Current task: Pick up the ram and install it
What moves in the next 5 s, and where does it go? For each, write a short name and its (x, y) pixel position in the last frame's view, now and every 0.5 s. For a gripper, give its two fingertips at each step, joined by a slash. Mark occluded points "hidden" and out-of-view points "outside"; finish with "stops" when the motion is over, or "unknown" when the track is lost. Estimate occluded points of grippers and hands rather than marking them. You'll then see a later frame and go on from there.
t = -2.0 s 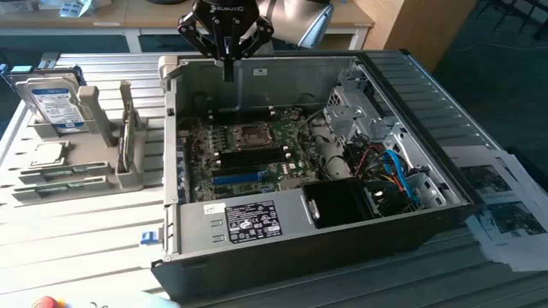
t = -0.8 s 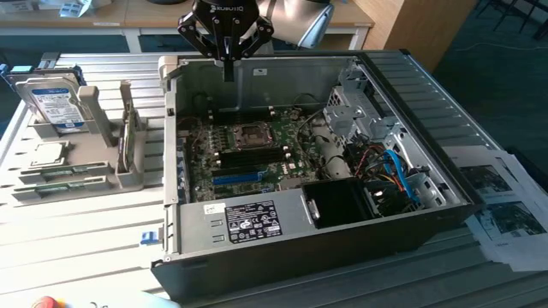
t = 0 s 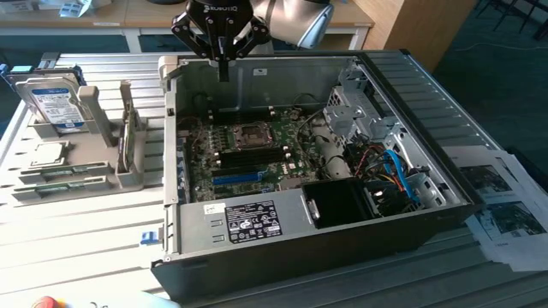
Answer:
gripper: (246, 92)/(246, 92) (240, 91)/(240, 91) (234, 91)/(234, 91) (226, 91)/(226, 91) (218, 90)/(218, 90) (209, 90)/(209, 90) (200, 90)/(200, 90) (192, 89)/(192, 89) (184, 89)/(184, 89) (176, 88)/(176, 88) (168, 88)/(167, 88)

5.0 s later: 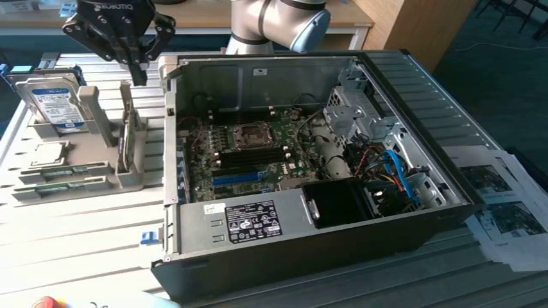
gripper: (168, 88)/(167, 88) (159, 88)/(159, 88) (147, 87)/(147, 87) (138, 87)/(138, 87) (127, 86)/(127, 86) (117, 86)/(117, 86) (107, 85)/(107, 85) (98, 85)/(97, 85) (88, 84)/(88, 84) (80, 84)/(80, 84) (73, 84)/(73, 84)

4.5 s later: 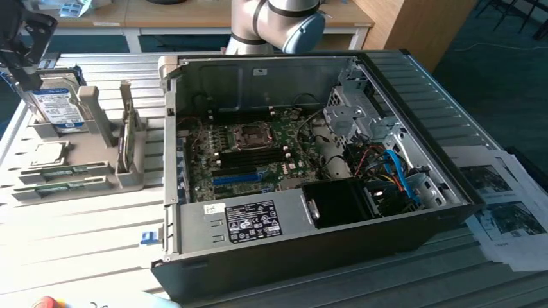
gripper: (80, 84)/(80, 84) (73, 84)/(73, 84) (67, 83)/(67, 83) (66, 83)/(66, 83) (64, 83)/(64, 83) (60, 83)/(60, 83) (59, 83)/(59, 83) (59, 83)/(59, 83) (59, 82)/(59, 82) stops

